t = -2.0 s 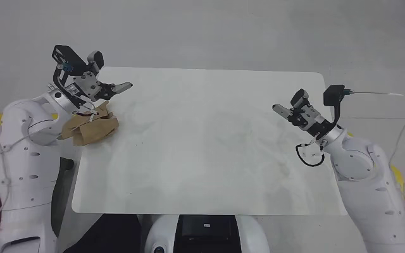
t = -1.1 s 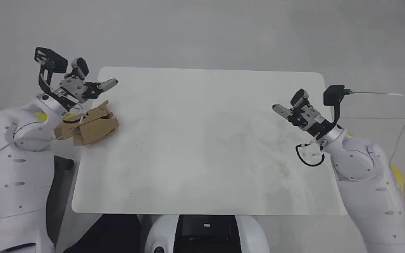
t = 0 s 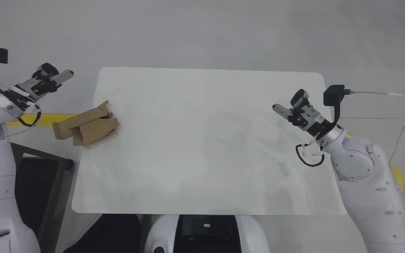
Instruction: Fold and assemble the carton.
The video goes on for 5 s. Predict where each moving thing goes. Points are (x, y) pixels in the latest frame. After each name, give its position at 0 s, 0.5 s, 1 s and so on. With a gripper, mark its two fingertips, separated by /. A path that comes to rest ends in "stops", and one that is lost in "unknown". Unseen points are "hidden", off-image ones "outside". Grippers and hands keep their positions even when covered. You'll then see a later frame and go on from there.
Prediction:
brown cardboard carton: (89, 125) (89, 125) (89, 125) (89, 125) (89, 125) (89, 123) (88, 120) (86, 110) (93, 73) (137, 54) (190, 81)
robot's left gripper: (55, 69)/(72, 72) (55, 69)/(72, 72) (43, 89)/(50, 83) (33, 112)/(32, 95) (40, 128)/(48, 108) (56, 138)/(63, 116) (64, 133)/(66, 118) (55, 106)/(55, 106) (57, 58)/(57, 58) (107, 29)/(107, 29) (170, 61)/(170, 61)

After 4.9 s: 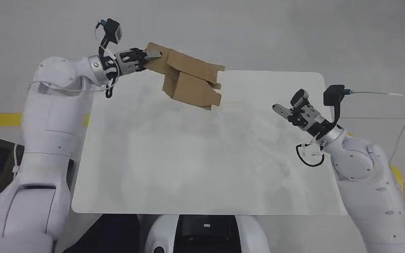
brown cardboard carton: (187, 76) (204, 103) (204, 103) (204, 103) (213, 124) (213, 149) (214, 154) (215, 160) (215, 164) (225, 137) (235, 112)
robot's left gripper: (162, 54)/(162, 53) (181, 77)/(181, 76) (181, 76)/(181, 76) (181, 77)/(181, 76) (195, 97)/(195, 97) (203, 118)/(204, 118) (210, 126)/(210, 126) (213, 129)/(213, 129) (215, 129)/(215, 129) (201, 111)/(204, 102) (197, 102)/(203, 89)
robot's right gripper: (273, 108)/(292, 93) (273, 108)/(292, 93) (273, 108)/(292, 93) (273, 109)/(292, 94) (266, 120)/(272, 108) (250, 137)/(247, 131) (235, 149)/(232, 141) (227, 157)/(224, 149) (221, 156)/(220, 156) (231, 135)/(230, 135) (252, 103)/(252, 103)

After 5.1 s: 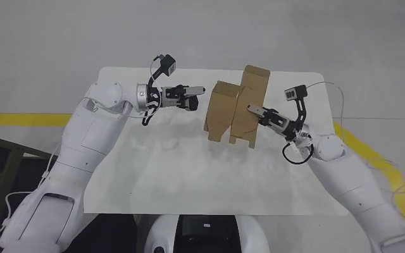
brown cardboard carton: (237, 107) (239, 100) (238, 91) (231, 91) (229, 90) (227, 89) (219, 116) (218, 133) (218, 138) (218, 138) (219, 134)
robot's left gripper: (198, 103)/(204, 89) (198, 103)/(204, 89) (200, 104)/(208, 84) (205, 101)/(212, 80) (213, 94)/(215, 88) (209, 88)/(209, 88) (200, 110)/(200, 110) (203, 127)/(203, 127) stops
robot's right gripper: (248, 106)/(248, 106) (250, 104)/(249, 104) (250, 90)/(250, 90) (241, 93)/(241, 93) (240, 94)/(239, 94) (256, 79)/(246, 94) (265, 96)/(256, 110) (253, 126)/(246, 129) (245, 135)/(238, 136) (238, 134)/(236, 135) (237, 134)/(237, 134)

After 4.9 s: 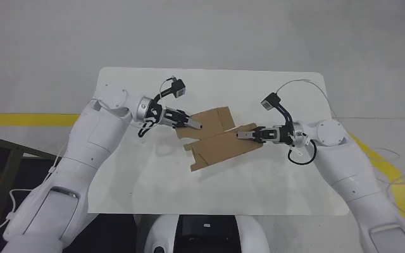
brown cardboard carton: (218, 138) (225, 116) (223, 119) (221, 122) (218, 124) (216, 125) (216, 125) (216, 125) (216, 124) (211, 122) (208, 126)
robot's left gripper: (202, 127)/(202, 127) (195, 121)/(197, 110) (195, 116)/(196, 100) (193, 113)/(192, 99) (194, 111)/(194, 97) (193, 111)/(195, 96) (195, 111)/(198, 100) (196, 112)/(201, 107) (198, 110)/(199, 110) (199, 110)/(199, 110) (202, 114)/(202, 113)
robot's right gripper: (236, 136)/(236, 136) (245, 119)/(244, 119) (238, 123)/(238, 123) (237, 125)/(237, 125) (234, 128)/(234, 128) (234, 127)/(234, 128) (234, 128)/(234, 128) (234, 128)/(234, 128) (234, 127)/(234, 127) (254, 108)/(250, 111) (247, 126)/(232, 124)

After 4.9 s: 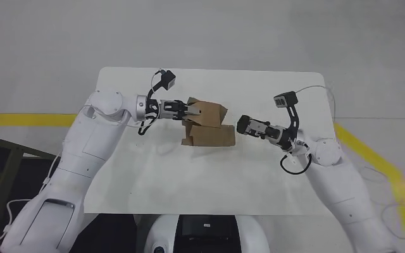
brown cardboard carton: (207, 124) (211, 133) (210, 133) (210, 133) (212, 134) (216, 134) (220, 133) (216, 130) (216, 128) (218, 127) (220, 126)
robot's left gripper: (201, 112)/(201, 112) (205, 121)/(205, 121) (206, 121)/(206, 121) (205, 121)/(206, 121) (206, 122)/(206, 122) (206, 121)/(206, 121) (206, 122)/(206, 122) (206, 123)/(206, 123) (207, 123)/(207, 123) (206, 124)/(208, 121) (199, 125)/(201, 114)
robot's right gripper: (251, 124)/(236, 122) (238, 125)/(225, 126) (242, 124)/(222, 129) (247, 121)/(225, 128) (239, 123)/(219, 132) (248, 117)/(222, 128) (238, 120)/(219, 127) (225, 121)/(217, 125) (219, 122)/(217, 123) (217, 122)/(217, 122) (217, 119)/(217, 119)

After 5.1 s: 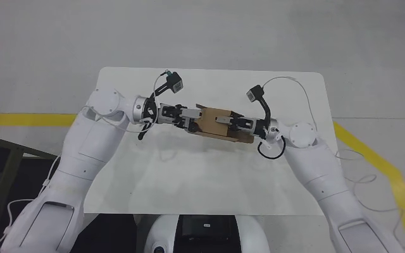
brown cardboard carton: (220, 125) (218, 127) (217, 129) (215, 130) (215, 131) (211, 140) (207, 145) (207, 143) (210, 133) (218, 118) (220, 110)
robot's left gripper: (200, 125)/(200, 114) (205, 127)/(206, 116) (207, 127)/(212, 119) (203, 123)/(204, 112) (194, 118)/(194, 105) (194, 117)/(194, 103) (197, 120)/(199, 108) (197, 120)/(199, 108) (193, 115)/(194, 99) (195, 119)/(197, 104) (199, 124)/(202, 110)
robot's right gripper: (216, 118)/(216, 118) (211, 119)/(211, 119) (209, 123)/(209, 123) (211, 123)/(211, 123) (212, 124)/(212, 124) (206, 136)/(206, 136) (201, 142)/(201, 142) (201, 141)/(201, 141) (208, 128)/(207, 128) (216, 110)/(216, 110) (219, 100)/(219, 100)

